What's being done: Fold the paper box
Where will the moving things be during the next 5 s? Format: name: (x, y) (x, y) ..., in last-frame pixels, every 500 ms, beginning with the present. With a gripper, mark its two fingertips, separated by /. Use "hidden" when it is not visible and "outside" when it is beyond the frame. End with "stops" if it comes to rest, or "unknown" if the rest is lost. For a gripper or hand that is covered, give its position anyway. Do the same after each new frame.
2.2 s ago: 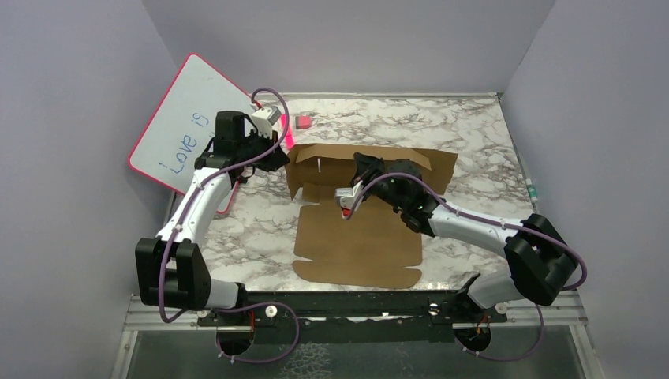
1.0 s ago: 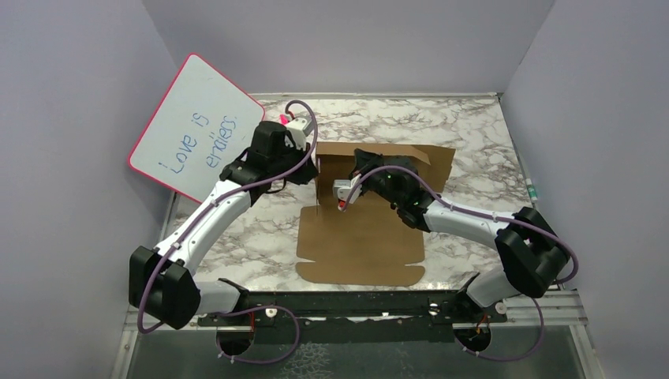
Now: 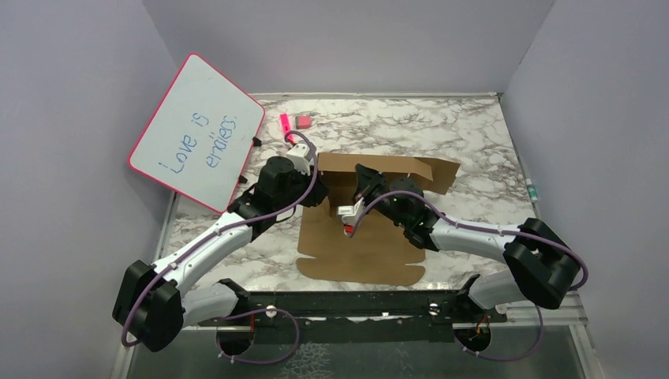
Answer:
robot's left gripper: (324, 187)/(329, 189) (301, 167)/(322, 175) (280, 186)/(301, 192) (297, 189)/(315, 193) (307, 182)/(323, 188) (311, 177)/(323, 181) (313, 172)/(321, 173) (308, 174)/(319, 174) (306, 173)/(316, 172) (307, 172)/(312, 170) (305, 174)/(310, 172)

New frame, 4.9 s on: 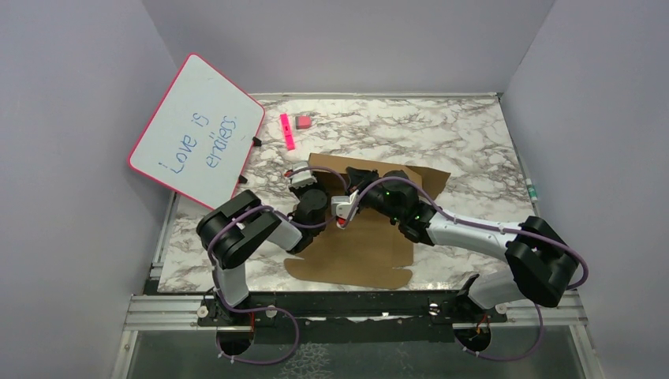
brown cardboard box: (358, 218) (356, 220) (354, 223) (352, 225) (351, 226) (349, 229) stops
robot's left gripper: (305, 173)/(310, 171) (303, 176)/(308, 174) (295, 178)/(308, 175) (290, 178)/(309, 175) (281, 183)/(305, 179) (274, 173)/(298, 169) (292, 172)/(310, 168) (296, 168)/(306, 165) stops
robot's right gripper: (345, 171)/(345, 170) (344, 171)/(344, 171) (342, 173)/(342, 172) (342, 173)/(342, 172) (348, 182)/(349, 173) (357, 182)/(369, 162) (373, 173)/(393, 166) (387, 174)/(401, 173) (384, 175)/(395, 175) (386, 173)/(399, 174) (381, 176)/(394, 177)

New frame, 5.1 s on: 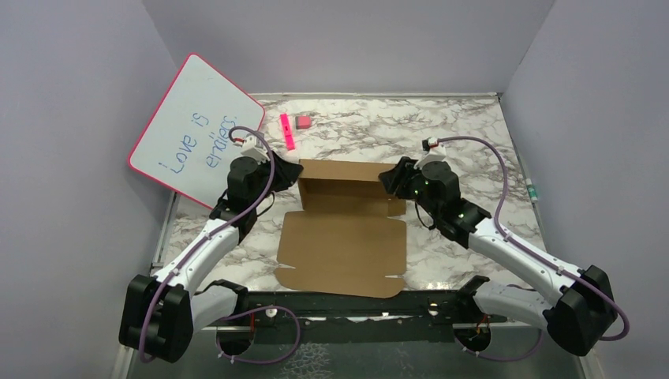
brown cardboard box: (344, 229) (347, 225) (347, 224) (348, 223) (344, 223) (337, 224) (329, 225) (328, 226) (327, 226) (326, 225) (317, 214)
robot's left gripper: (299, 167)/(302, 167) (289, 171)/(293, 170) (283, 163)/(297, 161) (319, 177)/(335, 179) (343, 191)/(361, 197) (348, 207)/(366, 215) (348, 206)/(368, 216) (352, 207)/(377, 220) (357, 202)/(381, 215) (356, 200)/(372, 207) (347, 203)/(356, 206)
robot's right gripper: (380, 174)/(392, 175) (377, 170)/(391, 170) (397, 161)/(416, 161) (420, 154)/(445, 153) (412, 167)/(429, 161) (413, 168)/(416, 166) (401, 179)/(401, 178) (401, 183)/(401, 183) (400, 183)/(400, 183) (399, 184)/(400, 184) (394, 188)/(396, 187)

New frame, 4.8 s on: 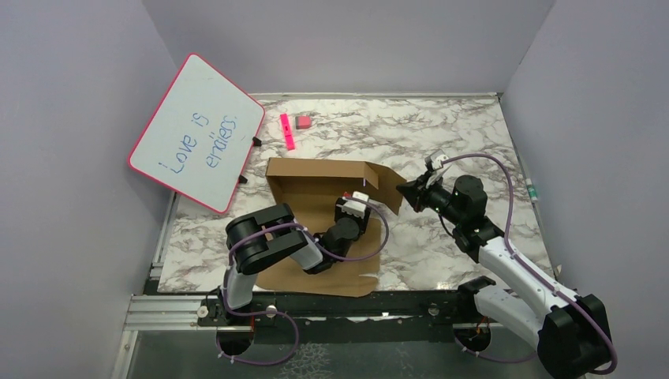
brown cardboard box: (324, 224) (308, 202) (308, 202) (308, 202) (304, 203) (302, 203) (301, 203) (301, 204) (302, 205) (302, 205) (297, 206)
robot's left gripper: (351, 202)/(364, 206) (344, 204)/(351, 205) (342, 203)/(349, 204) (343, 204)/(350, 205) (345, 204)/(351, 205) (346, 205)/(353, 206) (349, 206)/(355, 207) (342, 205)/(352, 207) (336, 220)/(352, 225) (341, 220)/(353, 224) (332, 222)/(346, 225)
robot's right gripper: (398, 185)/(398, 185) (392, 189)/(397, 185) (409, 173)/(418, 170) (391, 193)/(399, 190) (371, 198)/(376, 194) (366, 195)/(371, 191) (361, 194)/(366, 191) (364, 199)/(369, 195) (364, 201)/(369, 197) (362, 201)/(367, 197) (360, 205)/(365, 200)

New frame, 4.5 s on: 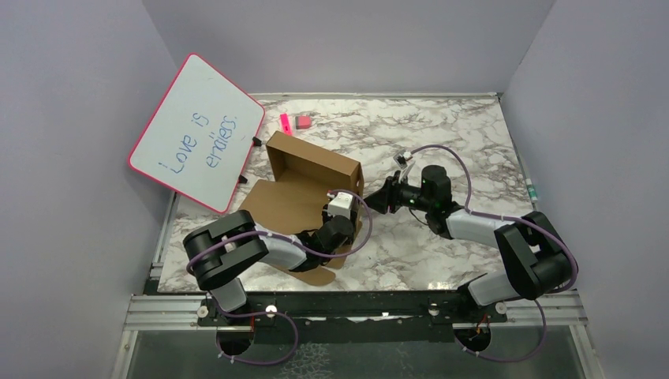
brown cardboard box: (302, 205) (296, 206) (291, 207) (286, 208) (281, 210) (282, 206) (284, 202) (286, 197) stops
robot's left gripper: (341, 221)/(353, 224) (332, 221)/(345, 224) (314, 225)/(321, 226) (316, 230)/(321, 230) (323, 233)/(327, 234) (329, 236)/(332, 237) (333, 236)/(336, 237) (333, 227)/(338, 227) (280, 145)/(295, 145) (219, 138)/(241, 131) (232, 140)/(252, 133)
robot's right gripper: (362, 201)/(367, 197) (359, 204)/(365, 200) (354, 207)/(361, 200) (344, 208)/(352, 197) (332, 200)/(345, 186) (322, 198)/(337, 184) (322, 183)/(336, 176) (324, 179)/(334, 173) (318, 181)/(330, 173) (319, 180)/(332, 171) (318, 178)/(329, 167)

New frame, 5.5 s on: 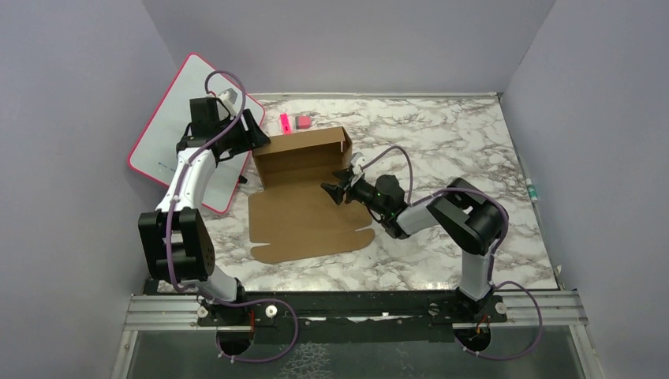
robot's right gripper: (321, 184)/(330, 173) (345, 177)/(358, 162) (383, 146)/(397, 136) (395, 127)/(406, 119) (371, 155)/(377, 144) (363, 160)/(367, 147) (366, 161)/(370, 146) (389, 148)/(393, 133) (380, 153)/(388, 140) (376, 141)/(380, 137) (376, 147)/(376, 147)

